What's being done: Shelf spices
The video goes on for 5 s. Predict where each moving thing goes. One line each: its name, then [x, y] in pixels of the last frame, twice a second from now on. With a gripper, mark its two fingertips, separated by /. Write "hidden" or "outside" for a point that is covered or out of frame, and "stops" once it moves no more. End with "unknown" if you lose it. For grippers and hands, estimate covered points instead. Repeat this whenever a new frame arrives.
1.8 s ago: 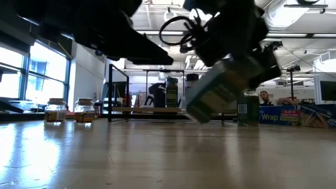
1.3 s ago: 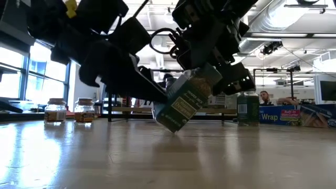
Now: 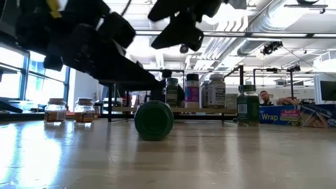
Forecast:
green-labelled oregano jar: [154, 120] [155, 120] [162, 118] [168, 118] [170, 118] [167, 87] [185, 93] [173, 100] [174, 119] [175, 119] [176, 115]
robot's left gripper: [162, 87]/[153, 79] [159, 109]/[157, 106] [154, 97]/[156, 97] [148, 106]/[149, 106] [148, 104]/[150, 103] [153, 92]/[154, 92] [142, 126]/[143, 127] [161, 104]/[162, 104] [161, 110]/[161, 109] [158, 114]/[158, 114] [157, 117]/[157, 116]
robot's right gripper: [152, 21]/[153, 46] [164, 50]/[157, 58] [173, 75]/[185, 78] [173, 112]/[188, 114] [174, 117]/[186, 118] [167, 65]/[179, 75] [186, 75]/[197, 84] [176, 82]/[187, 93] [168, 91]/[177, 101] [191, 82]/[196, 83] [206, 136]/[221, 136]

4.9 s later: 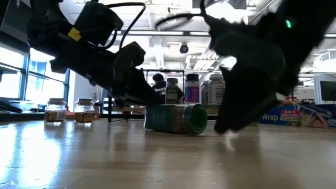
green-labelled oregano jar: [175, 119] [181, 102] [187, 85] [193, 75] [198, 90] [193, 94] [188, 99] [182, 100] [173, 102] [165, 105] [156, 117]
robot's left gripper: [157, 117]/[157, 116] [157, 117]/[157, 117] [153, 100]/[153, 99] [130, 97]/[130, 97] [143, 112]/[143, 112] [160, 117]/[160, 117] [166, 117]/[166, 117] [167, 119]/[167, 119] [158, 126]/[159, 126] [159, 125]/[159, 125] [150, 119]/[150, 119]
robot's right gripper: [215, 128]/[228, 127] [183, 131]/[202, 132] [195, 113]/[206, 115] [201, 64]/[215, 75] [206, 72]/[222, 82] [199, 79]/[214, 88] [195, 84]/[211, 94] [189, 86]/[204, 96] [181, 84]/[195, 96] [171, 84]/[188, 99] [170, 70]/[186, 88]

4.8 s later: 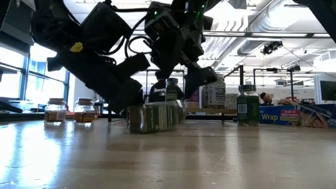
green-labelled oregano jar: [156, 117] [156, 119] [156, 119] [157, 119] [158, 119] [152, 120] [156, 121] [153, 119] [151, 103] [148, 86] [146, 97]
robot's left gripper: [156, 122]/[156, 122] [139, 103]/[140, 103] [114, 88]/[113, 88] [128, 113]/[128, 113] [115, 117]/[115, 117] [129, 120]/[129, 120] [94, 109]/[93, 109] [115, 130]/[114, 130] [122, 128]/[121, 128] [131, 123]/[130, 123] [117, 133]/[116, 134]
robot's right gripper: [167, 78]/[186, 97] [196, 84]/[196, 86] [198, 142]/[196, 136] [182, 121]/[182, 118] [194, 125]/[192, 118] [195, 123]/[191, 120] [197, 148]/[197, 138] [187, 145]/[185, 138] [182, 96]/[182, 98] [149, 43]/[155, 55] [137, 60]/[146, 68]

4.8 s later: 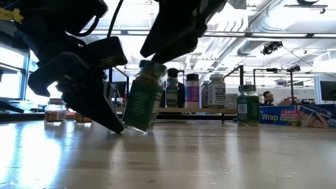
green-labelled oregano jar: [145, 97] [147, 98] [151, 98] [166, 97] [179, 97] [180, 97] [173, 89] [165, 69] [168, 77] [169, 85] [171, 90]
robot's left gripper: [121, 131]/[121, 131] [95, 123]/[94, 123] [137, 104]/[137, 104] [141, 99]/[141, 99] [142, 86]/[141, 85] [142, 86]/[141, 85] [140, 88]/[140, 88] [103, 5]/[102, 4] [95, 2]/[95, 1] stops
robot's right gripper: [144, 60]/[151, 69] [139, 57]/[146, 65] [166, 87]/[169, 91] [173, 51]/[177, 56] [169, 38]/[183, 51] [168, 66]/[183, 77] [159, 70]/[170, 79] [152, 42]/[153, 44] [162, 65]/[162, 67] [162, 75]/[163, 76] [164, 76]/[164, 76]

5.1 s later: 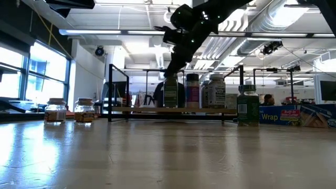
green-capped spice jar with barcode: [248, 106] [248, 106] [248, 106] [248, 106] [248, 106] [248, 106] [248, 106] [246, 106] [242, 106] [238, 106] [225, 106]
robot's right gripper: [164, 77]/[164, 76] [160, 62]/[160, 61] [165, 85]/[166, 84] [166, 88]/[166, 88] [168, 88]/[168, 88] [165, 67]/[165, 67] [251, 55]/[250, 56] [278, 98]/[270, 93] [277, 110]/[262, 110] [264, 122]/[257, 114] [227, 106]/[220, 98]

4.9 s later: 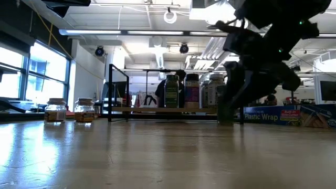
green-capped spice jar with barcode: [225, 106] [225, 106] [225, 106] [218, 105] [204, 104] [194, 103] stops
robot's left gripper: outside outside [87, 0]/outside [86, 2]/[85, 1] [87, 5]/[86, 4] [88, 5]/[87, 4] outside outside [102, 9]/[101, 8] [110, 30]/[109, 29] [111, 33]/[110, 33]
robot's right gripper: [230, 111]/[221, 105] [209, 76]/[214, 73] [219, 82]/[225, 81] [222, 88]/[228, 89] [205, 70]/[206, 78] [211, 95]/[207, 97] [205, 62]/[195, 70] [177, 24]/[172, 31] [197, 48]/[181, 52] [196, 79]/[179, 77] [199, 95]/[183, 94]

